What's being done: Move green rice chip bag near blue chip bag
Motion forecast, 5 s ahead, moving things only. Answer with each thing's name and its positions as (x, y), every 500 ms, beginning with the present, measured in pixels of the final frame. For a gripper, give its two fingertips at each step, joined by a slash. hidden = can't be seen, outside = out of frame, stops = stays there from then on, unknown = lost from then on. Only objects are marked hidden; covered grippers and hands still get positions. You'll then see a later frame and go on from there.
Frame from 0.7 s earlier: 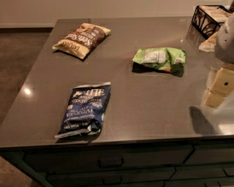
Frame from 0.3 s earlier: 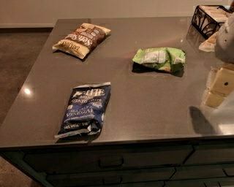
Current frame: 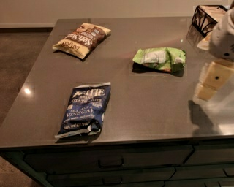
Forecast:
green rice chip bag: (160, 59) (160, 59) (160, 59) (160, 59) (160, 59) (160, 59) (159, 58) (154, 59) (148, 61) (142, 63) (137, 67)
robot gripper with tan fingers: (198, 101)/(198, 46) (184, 84)/(193, 39) (176, 72)/(189, 38) (171, 66)/(184, 41) (167, 64)/(178, 45) (166, 63)/(173, 48) (166, 61)/(170, 51) (161, 60)/(165, 51) (156, 60)/(160, 51) (151, 63)/(155, 53) (147, 66)/(151, 56)

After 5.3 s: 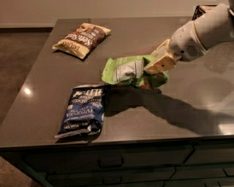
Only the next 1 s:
green rice chip bag: (135, 72) (134, 80) (140, 90)
robot gripper with tan fingers: (146, 70)/(150, 60) (143, 77)/(146, 64) (142, 81)/(143, 64)

